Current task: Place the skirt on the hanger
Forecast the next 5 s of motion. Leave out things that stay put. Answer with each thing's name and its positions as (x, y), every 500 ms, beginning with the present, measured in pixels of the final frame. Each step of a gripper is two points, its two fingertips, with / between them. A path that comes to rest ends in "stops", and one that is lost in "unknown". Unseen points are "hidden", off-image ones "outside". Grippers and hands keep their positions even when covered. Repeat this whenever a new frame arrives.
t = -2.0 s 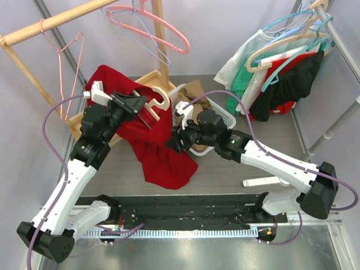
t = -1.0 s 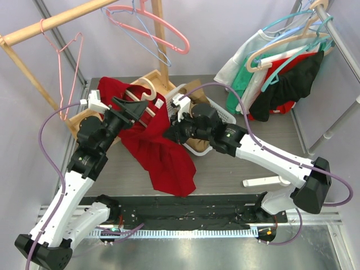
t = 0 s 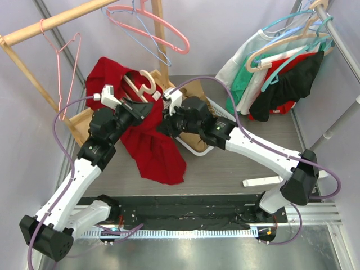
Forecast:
red pleated skirt: (139, 123) (140, 108) (135, 88) (132, 65) (137, 62) (134, 64) (136, 68) stops
beige hanger: (137, 92) (142, 70) (122, 43) (114, 19) (114, 17) (107, 24) stops
pink wire hanger: (64, 69) (64, 69) (64, 69) (65, 59) (54, 56) (54, 66) (58, 66) (59, 63) (63, 64) (62, 67) (61, 68)
robot's left gripper: (151, 104)/(152, 103) (155, 88)/(157, 87) (141, 57)/(142, 55) (134, 29)/(134, 27) (133, 24)/(133, 21) (126, 30)/(126, 28) (120, 36)/(120, 23) (117, 46)/(123, 33) (149, 97)/(160, 95) (154, 136)/(166, 134) (149, 140)/(162, 137)
robot's right gripper: (157, 129)/(159, 128) (156, 112)/(173, 101) (181, 104)/(202, 92) (183, 110)/(204, 99) (185, 111)/(206, 100) (186, 112)/(207, 102) (187, 110)/(208, 101) (194, 106)/(216, 101) (193, 124)/(213, 119) (189, 142)/(204, 136) (196, 124)/(197, 124)

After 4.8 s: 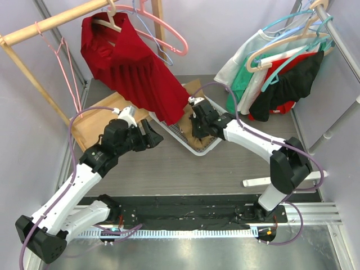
tan skirt with white lining: (197, 115) (202, 116) (202, 119) (201, 121) (194, 118) (168, 136) (153, 157) (160, 156) (168, 151) (166, 153) (163, 156)
white plastic basket: (192, 119) (192, 119) (192, 119) (192, 119) (192, 119) (192, 119) (192, 119) (198, 114) (205, 107) stops
robot's left gripper: (149, 140)/(162, 137) (154, 138)/(167, 136) (169, 133)/(180, 134) (189, 143)/(195, 145) (169, 113)/(170, 113) (131, 105)/(132, 105) (138, 126)/(139, 126) (152, 144)/(152, 144) (162, 141)/(163, 141) (149, 152)/(149, 151) (144, 155)/(144, 155)
robot's right gripper: (195, 134)/(196, 134) (204, 100)/(205, 99) (205, 100)/(206, 100) (201, 106)/(202, 106) (205, 103)/(206, 103) (178, 108)/(178, 107) (164, 144)/(164, 143) (178, 147)/(179, 146) (191, 132)/(192, 132) (193, 134)/(206, 128) (181, 145)/(192, 135)

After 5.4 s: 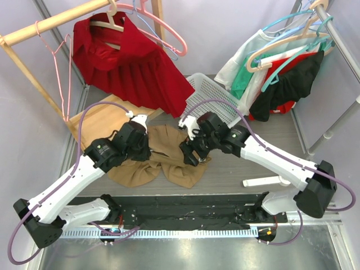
tan skirt with white lining: (160, 156) (157, 157) (156, 159) (162, 154) (175, 150) (175, 160) stops
pink wire hanger: (60, 70) (60, 70) (61, 70) (60, 70) (59, 70) (60, 70) (59, 70) (60, 70) (60, 70) (56, 69) (49, 67)
robot's left gripper: (149, 153)/(149, 153) (151, 156)/(151, 156) (151, 156)/(152, 156) (146, 141)/(147, 141) (148, 132)/(149, 132) (158, 169)/(159, 169) (149, 158)/(162, 157) (135, 137)/(151, 137) (67, 102)/(92, 94) (48, 99)/(66, 89) (65, 89)/(65, 88)
robot's right gripper: (185, 162)/(194, 149) (203, 164)/(214, 155) (201, 153)/(202, 153) (202, 118)/(202, 118) (203, 112)/(204, 112) (210, 154)/(210, 154) (202, 142)/(214, 140) (204, 134)/(217, 131) (200, 132)/(212, 129) (198, 131)/(210, 127) (198, 130)/(210, 126)

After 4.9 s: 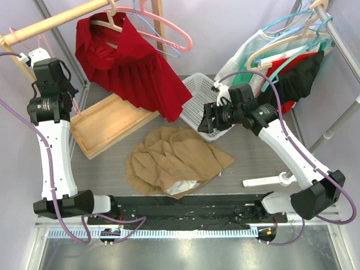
red pleated skirt: (133, 66) (133, 66) (135, 65) (136, 64) (131, 67) (127, 71) (123, 74) (120, 73) (123, 73) stops
pink wire hanger: (49, 69) (62, 64) (108, 85) (98, 81) (125, 84) (167, 104) (186, 124) (189, 126) (198, 129) (219, 139) (231, 150)
robot's left gripper: (64, 90)/(65, 89) (66, 82)/(67, 81) (119, 117)/(119, 117) (105, 106)/(106, 106) (120, 109)/(120, 109) (155, 130)/(155, 131) (161, 141)/(161, 142) (163, 143)/(163, 143) (163, 142)/(163, 142) (154, 142)/(162, 148) (158, 177)/(170, 184)
robot's right gripper: (198, 130)/(210, 126) (199, 129)/(211, 126) (192, 111)/(206, 101) (194, 98)/(204, 80) (194, 96)/(204, 79) (193, 102)/(201, 80) (185, 113)/(188, 92) (184, 122)/(181, 106) (179, 116)/(179, 116) (196, 118)/(196, 117) (216, 143)/(216, 142)

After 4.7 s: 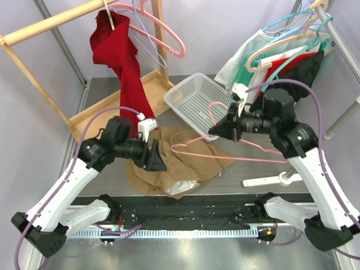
pink wire hanger: (226, 143) (234, 154) (236, 158) (229, 161) (217, 151) (206, 140) (197, 140) (195, 141) (202, 148) (210, 155) (213, 159)
robot's left gripper: (158, 162)/(167, 167) (158, 179)/(173, 189) (160, 174)/(168, 177) (151, 161)/(152, 162) (153, 152)/(154, 152) (149, 162)/(149, 162) (145, 167)/(149, 167) (156, 160)/(162, 160) (159, 168)/(161, 168) (154, 177)/(159, 178) (158, 174)/(165, 176)
robot's right gripper: (209, 130)/(210, 129) (216, 144)/(216, 144) (217, 146)/(217, 146) (210, 151)/(210, 150) (196, 140)/(197, 140) (188, 128)/(188, 127) (181, 130)/(181, 130) (179, 129)/(179, 129) (184, 136)/(184, 136) (192, 145)/(192, 145) (196, 148)/(196, 148)

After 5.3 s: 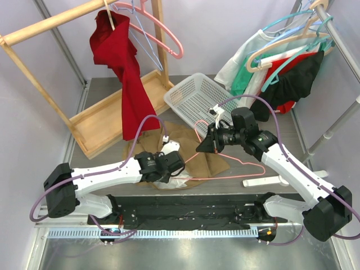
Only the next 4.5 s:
pink wire hanger: (215, 161) (215, 161) (215, 161) (215, 161) (213, 160) (209, 159) (204, 157) (198, 160) (198, 165) (208, 167)
robot's left gripper: (158, 172)/(165, 175) (155, 174)/(160, 176) (155, 177)/(160, 179) (156, 178)/(157, 178) (158, 168)/(158, 168) (151, 168)/(152, 168) (150, 166)/(150, 166) (149, 166)/(150, 166) (147, 167)/(148, 167) (152, 174)/(158, 174)
robot's right gripper: (197, 149)/(197, 149) (197, 149)/(197, 149) (197, 149)/(197, 149) (197, 149)/(197, 149) (197, 150)/(197, 150) (192, 144)/(192, 143) (187, 145)/(188, 145) (183, 150)/(183, 150) (181, 153)/(181, 153) (192, 156)/(192, 156)

